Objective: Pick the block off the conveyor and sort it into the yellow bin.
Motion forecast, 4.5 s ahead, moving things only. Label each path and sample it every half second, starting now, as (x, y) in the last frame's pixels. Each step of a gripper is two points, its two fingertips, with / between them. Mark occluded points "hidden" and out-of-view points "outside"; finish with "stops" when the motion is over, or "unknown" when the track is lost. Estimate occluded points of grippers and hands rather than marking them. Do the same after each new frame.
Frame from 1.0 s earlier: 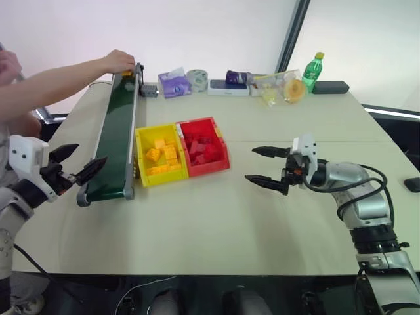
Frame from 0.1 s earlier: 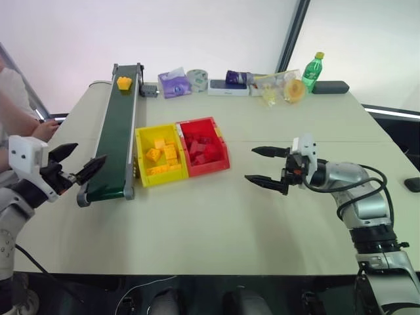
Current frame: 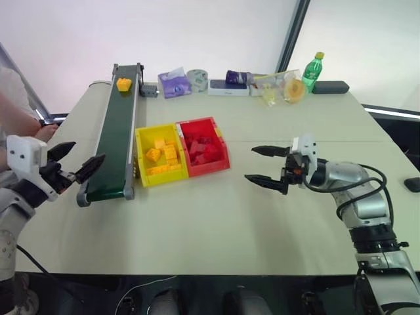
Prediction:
yellow toy block: (124, 85) (122, 94) (121, 104) (119, 115) (116, 129) (112, 143) (110, 160) (107, 152) (142, 142) (154, 155)
left gripper: (76, 142)/(106, 154) (76, 145)/(106, 152) (77, 147)/(107, 151) (79, 150)/(109, 151) (85, 153)/(115, 153) (91, 156)/(121, 156) (95, 169)/(119, 166) (94, 158)/(116, 155) (130, 144)/(150, 143) (120, 135)/(147, 137)

